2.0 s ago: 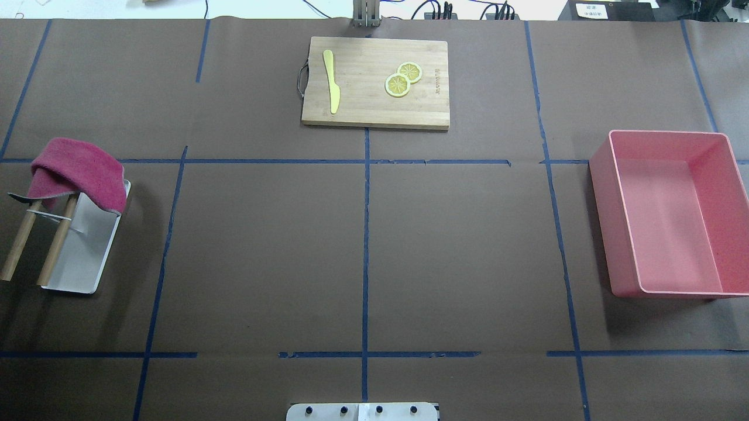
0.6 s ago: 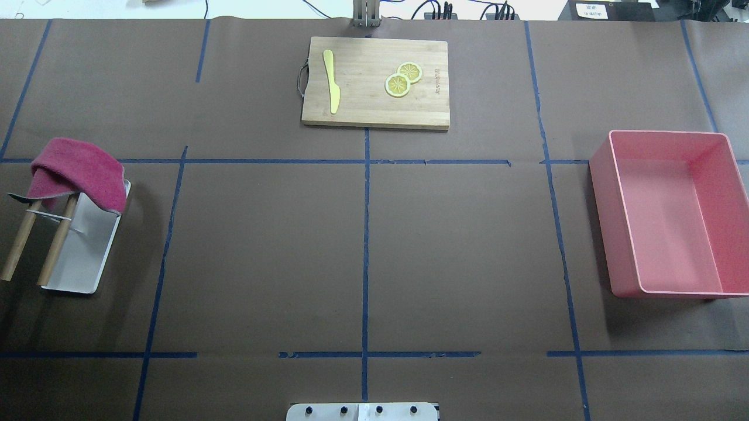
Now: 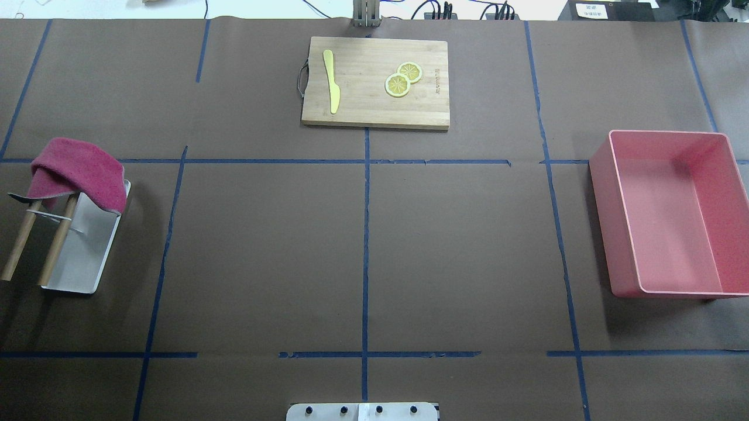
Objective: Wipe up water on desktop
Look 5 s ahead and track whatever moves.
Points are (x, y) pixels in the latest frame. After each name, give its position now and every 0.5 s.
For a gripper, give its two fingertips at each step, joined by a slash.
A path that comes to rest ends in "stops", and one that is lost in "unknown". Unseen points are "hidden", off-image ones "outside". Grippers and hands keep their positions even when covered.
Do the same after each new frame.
pink cloth: (77, 173) (77, 173) (77, 173) (77, 173) (77, 171) (74, 167) (75, 151) (137, 126) (231, 128) (314, 138) (348, 153)
robot's left gripper: outside outside/(33, 151) (26, 149)/(66, 151) (37, 154)/(68, 155) (51, 155)/(57, 156) (51, 153)/(53, 153) (61, 135)/(63, 135) (109, 100)/(111, 99) (211, 104)/(212, 103) (285, 114)/(287, 113) (323, 130)/(324, 128)
robot's right gripper: outside outside outside outside outside outside outside outside (645, 124)/(676, 101) (542, 127)/(567, 94) (436, 141)/(466, 106)

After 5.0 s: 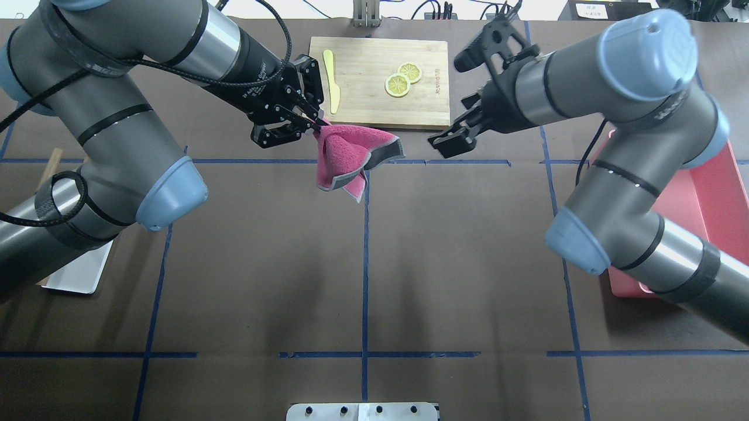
pink cloth: (351, 154) (368, 164) (370, 166) (368, 165) (367, 165) (362, 167) (371, 174) (402, 187) (431, 195) (452, 198) (468, 204)
robot's left gripper: (326, 131)/(327, 129) (346, 138)/(347, 136) (350, 138)/(351, 136) (353, 136)/(354, 134) (353, 137)/(354, 135) (351, 137)/(353, 135) (323, 150)/(344, 124) (241, 150)/(281, 115) (173, 141)/(218, 126) (41, 121)/(88, 128) outside
robot's right gripper: (430, 143)/(460, 108) (390, 164)/(422, 126) (375, 184)/(406, 144) (372, 190)/(403, 149) (375, 184)/(392, 162) (382, 175)/(383, 174) (387, 174)/(387, 173) (408, 172)/(408, 171) (440, 174)/(440, 173) (463, 177)/(464, 177) (483, 186)/(484, 186)

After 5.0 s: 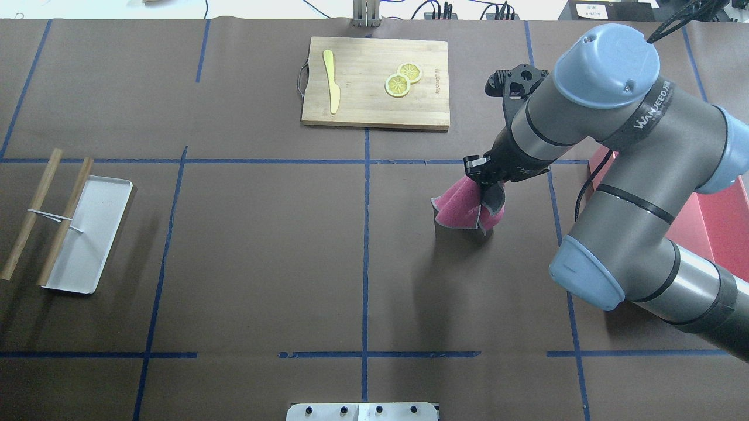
pink cloth: (469, 205) (470, 210) (453, 223) (400, 238) (375, 241) (401, 236) (441, 231) (480, 225) (458, 227) (436, 225) (458, 195)
robot's right gripper: (484, 186)/(485, 186) (488, 189)/(489, 189) (476, 232)/(477, 232) (378, 231)/(378, 231) (335, 226)/(336, 226) (416, 236)/(417, 236) (521, 243)/(522, 243) (553, 236)/(554, 236) (450, 227)/(451, 227) (419, 215)/(420, 215) (446, 190)/(447, 190)

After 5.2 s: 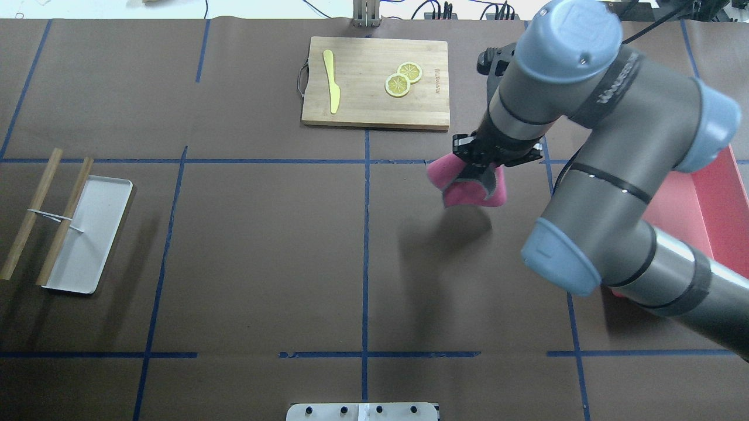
pink cloth: (469, 181) (599, 159) (700, 158) (722, 162) (677, 196) (660, 218) stops
robot's right gripper: (482, 170)/(483, 171) (611, 143)/(612, 143) outside outside outside outside outside outside outside outside outside

